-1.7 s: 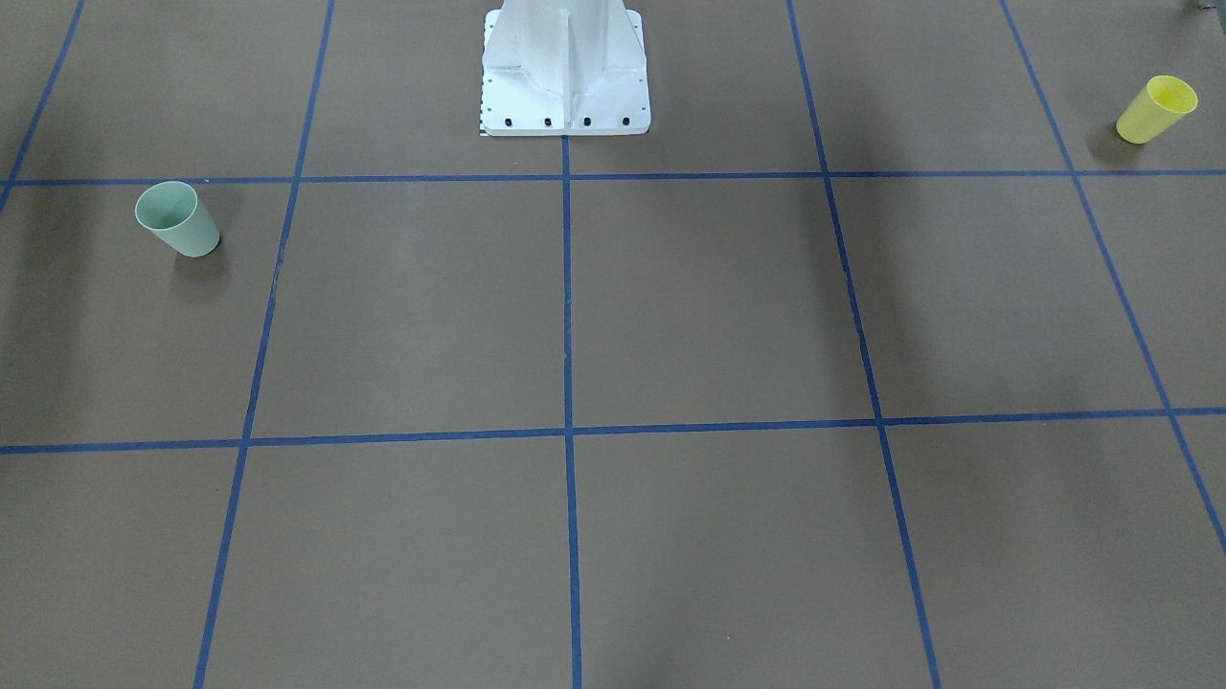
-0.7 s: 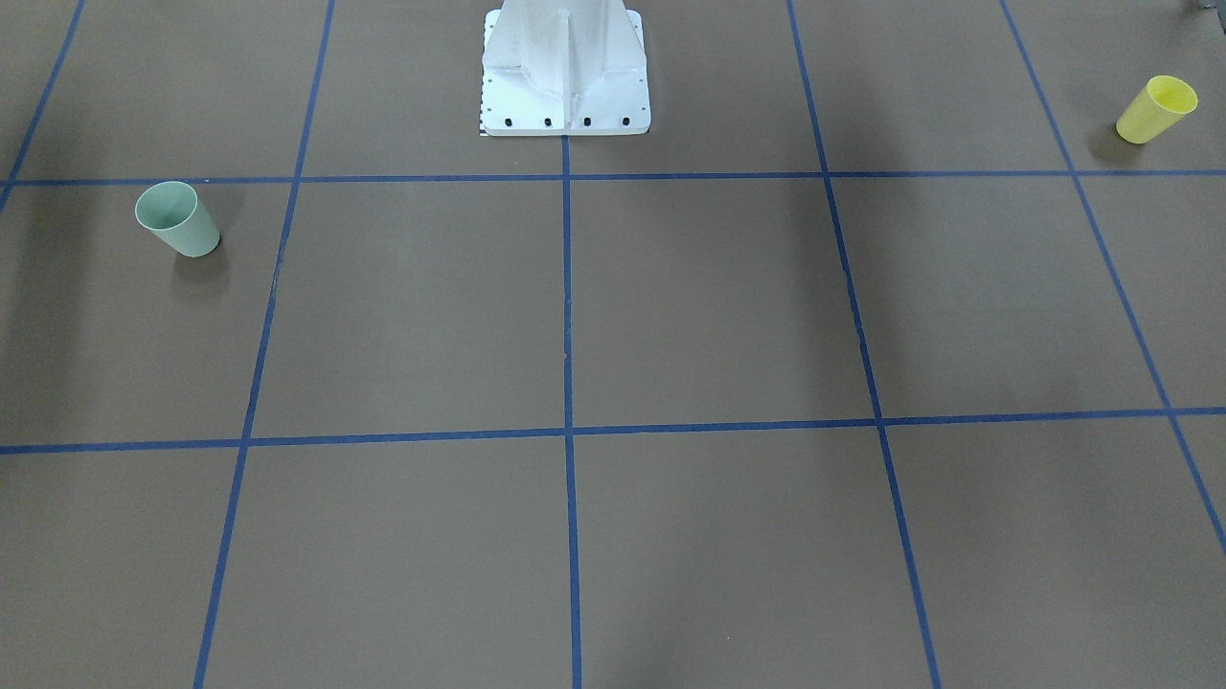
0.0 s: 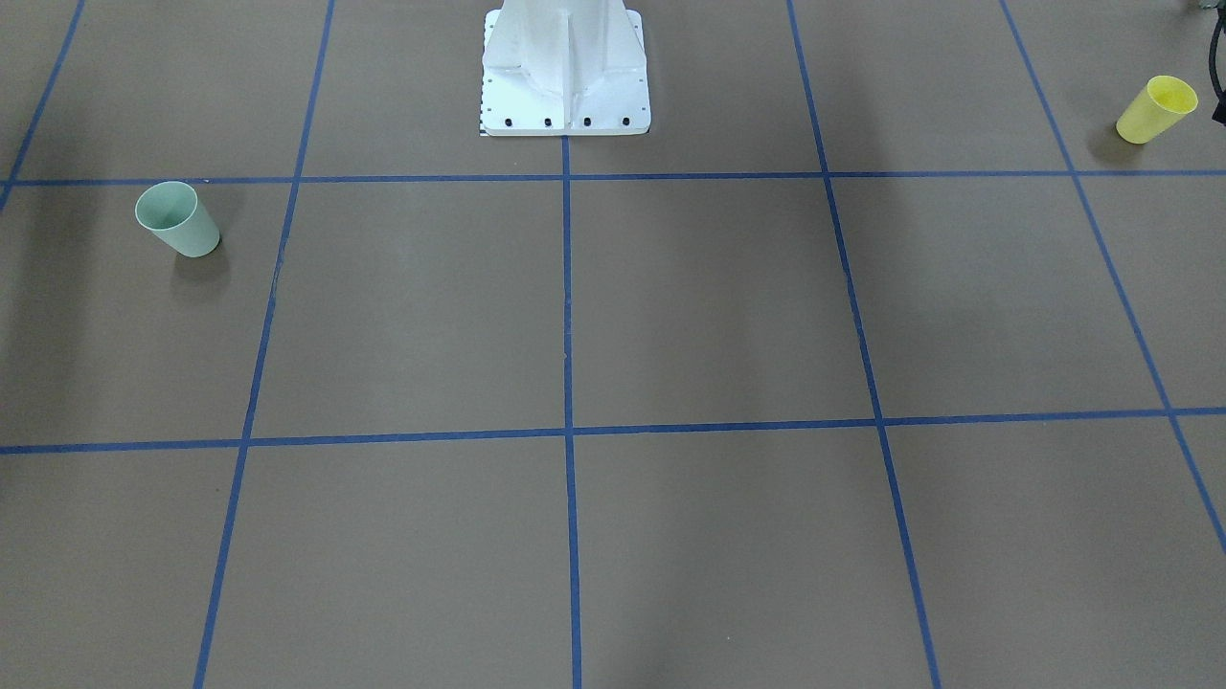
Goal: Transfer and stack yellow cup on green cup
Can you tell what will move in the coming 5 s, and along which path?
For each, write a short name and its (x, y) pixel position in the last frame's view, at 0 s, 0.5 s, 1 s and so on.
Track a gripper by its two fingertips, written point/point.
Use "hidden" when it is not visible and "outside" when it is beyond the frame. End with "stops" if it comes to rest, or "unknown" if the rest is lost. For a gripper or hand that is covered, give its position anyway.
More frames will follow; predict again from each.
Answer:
robot's left gripper: outside (1217, 55)/(1187, 120) (1140, 51)/(1136, 112) (1111, 60)/(1124, 113) (1093, 61)/(1111, 109) (1105, 65)/(1124, 113) (1107, 66)/(1125, 114) (1121, 78)/(1137, 128) (1133, 86)/(1149, 136) (1134, 91)/(1150, 140) (1145, 95)/(1164, 142)

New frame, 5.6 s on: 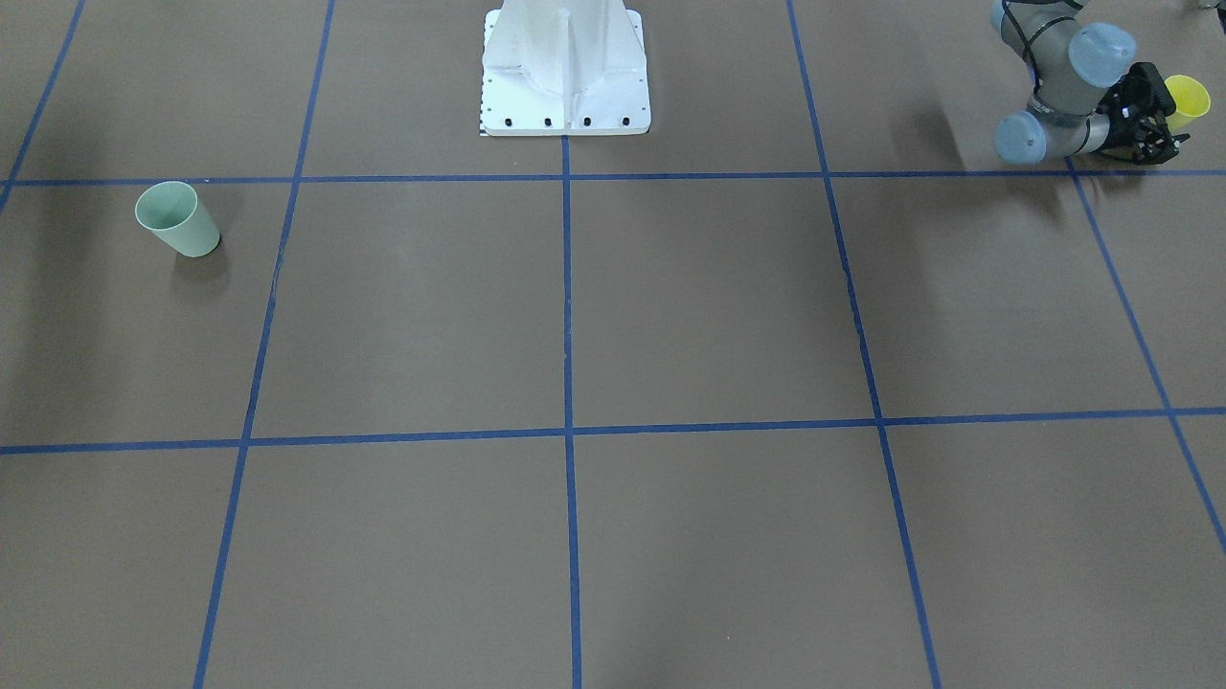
yellow cup: (1170, 109) (1177, 110) (1182, 111) hidden hidden (1224, 421) (1141, 386) (1052, 348) (970, 288) (886, 264) (802, 247)
robot's left gripper: (1155, 94)/(1179, 139) (1168, 96)/(1187, 131) (1179, 97)/(1194, 133) outside outside outside (1156, 427)/(1114, 449) (1056, 367)/(1010, 349) (969, 307)/(929, 271) (920, 294)/(882, 255) (827, 290)/(789, 254)
robot's right gripper: outside outside outside outside outside outside outside outside (147, 309)/(67, 332) (373, 309)/(299, 336) (563, 292)/(495, 320)

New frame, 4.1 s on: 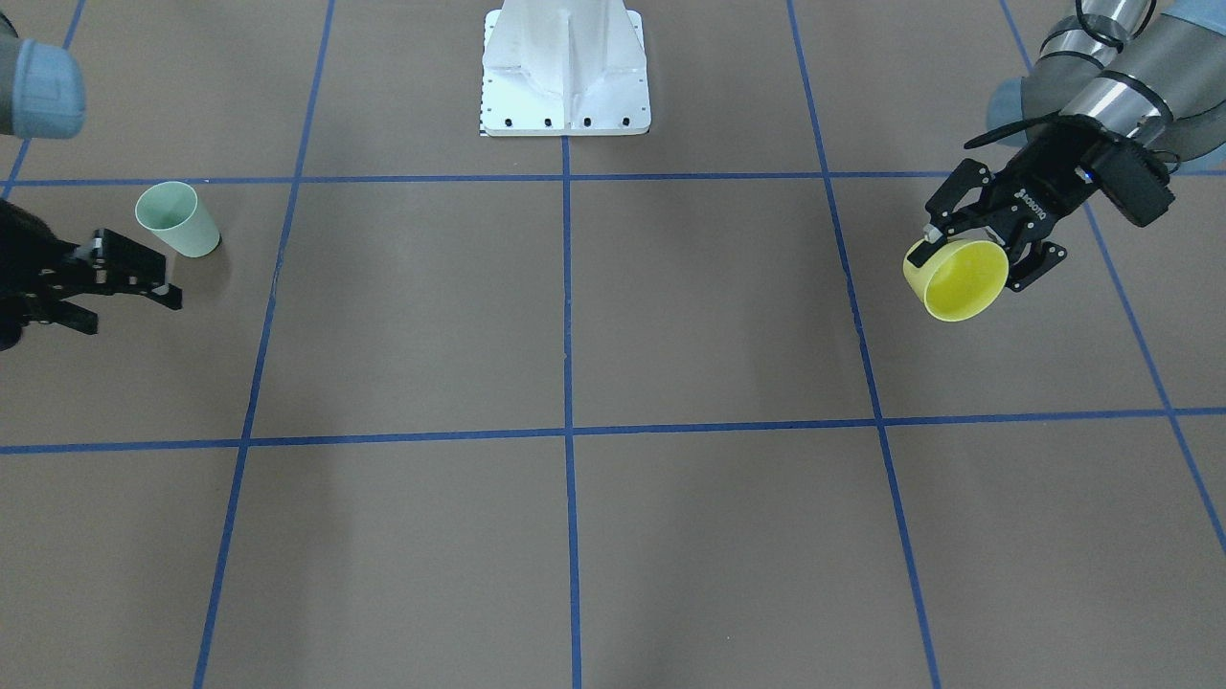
yellow cup: (956, 278) (872, 261) (788, 244) (704, 228) (681, 217) (664, 208) (649, 199) stops
robot's left gripper: (956, 303)/(917, 265) (915, 293)/(876, 254) (800, 285)/(763, 249) (704, 252)/(669, 215) (669, 236)/(637, 198) (653, 229)/(621, 190) stops
robot's right gripper: (190, 309)/(111, 333) (410, 313)/(337, 339) (581, 283)/(514, 312) (622, 250)/(558, 282) (657, 242)/(591, 271) (696, 226)/(627, 248) (684, 236)/(617, 252) (664, 244)/(602, 257) (649, 235)/(590, 248) (644, 222)/(585, 237) (643, 216)/(585, 231)

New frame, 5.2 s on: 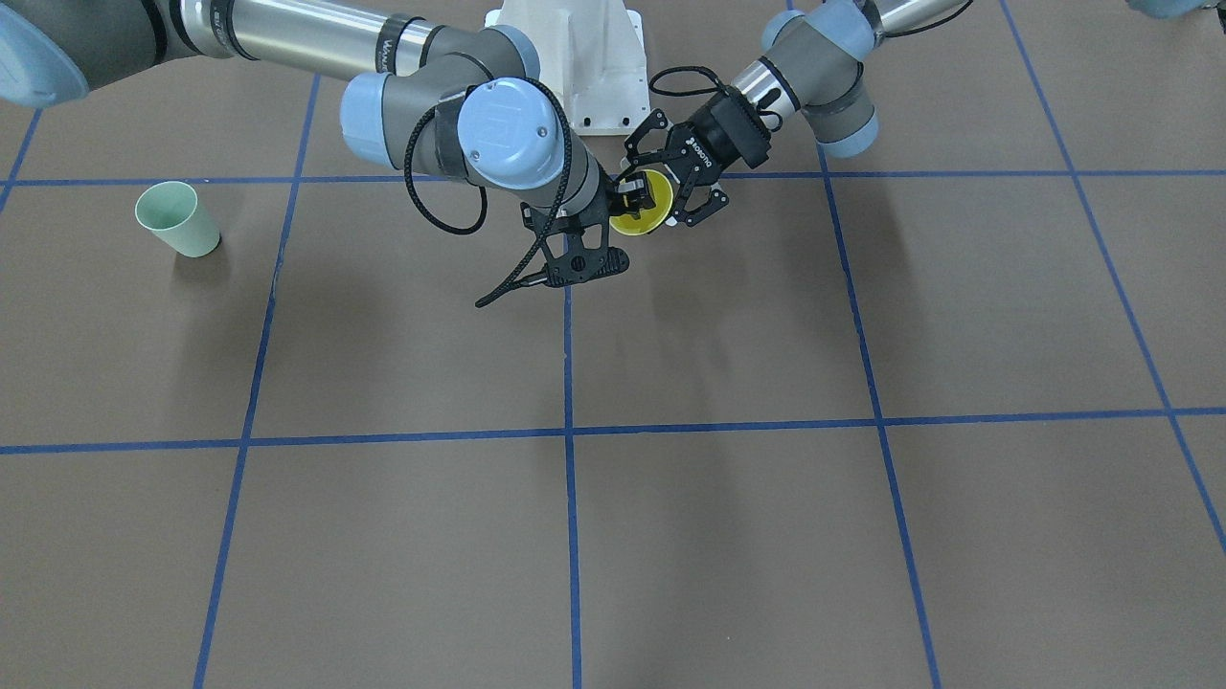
yellow cup: (642, 201) (641, 201) (639, 201) (636, 201) (632, 202) (627, 203) (622, 204) (617, 205) (536, 247) (452, 291) (337, 288)
robot's left gripper: (644, 226)/(611, 186) (642, 226)/(610, 185) (640, 225)/(608, 185) (637, 225)/(605, 184) (636, 225)/(604, 185) (635, 225)/(603, 185) (638, 226)/(603, 181) (645, 228)/(602, 173) (653, 229)/(610, 175) (726, 267)/(677, 220) (901, 354)/(837, 324)
robot's right gripper: (641, 215)/(585, 230) (635, 216)/(592, 227) (632, 215)/(597, 225) (628, 215)/(601, 223) (619, 218)/(600, 223) (616, 217)/(604, 221) (609, 218)/(603, 220) (601, 216)/(598, 217) (561, 249)/(557, 251) (454, 317)/(450, 318) (308, 351)/(303, 352)

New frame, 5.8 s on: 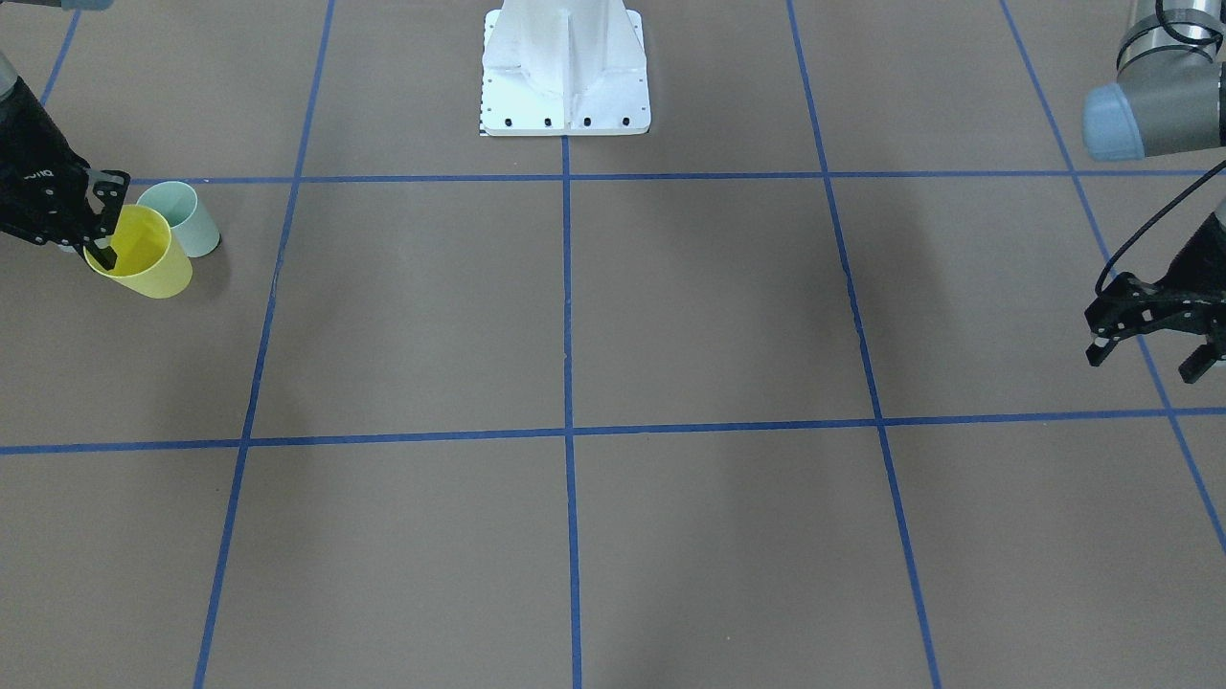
yellow cup: (140, 253) (138, 203) (141, 198) (146, 198) (150, 199) (153, 201) (164, 209) stops
robot's left gripper: (1175, 376)/(1090, 360) (1196, 373)/(1111, 356) (1199, 374)/(1115, 359) (1200, 375)/(1115, 359) (1200, 375)/(1115, 359) (1201, 375)/(1116, 359) outside/(1152, 358) outside outside outside outside
robot's right gripper: (126, 275)/(121, 276) (117, 221)/(112, 222) (134, 206)/(130, 206) (137, 210)/(133, 211) (132, 214)/(128, 214) (142, 211)/(116, 214) (156, 206)/(83, 214) (136, 228)/(54, 236) (42, 287)/outside outside outside

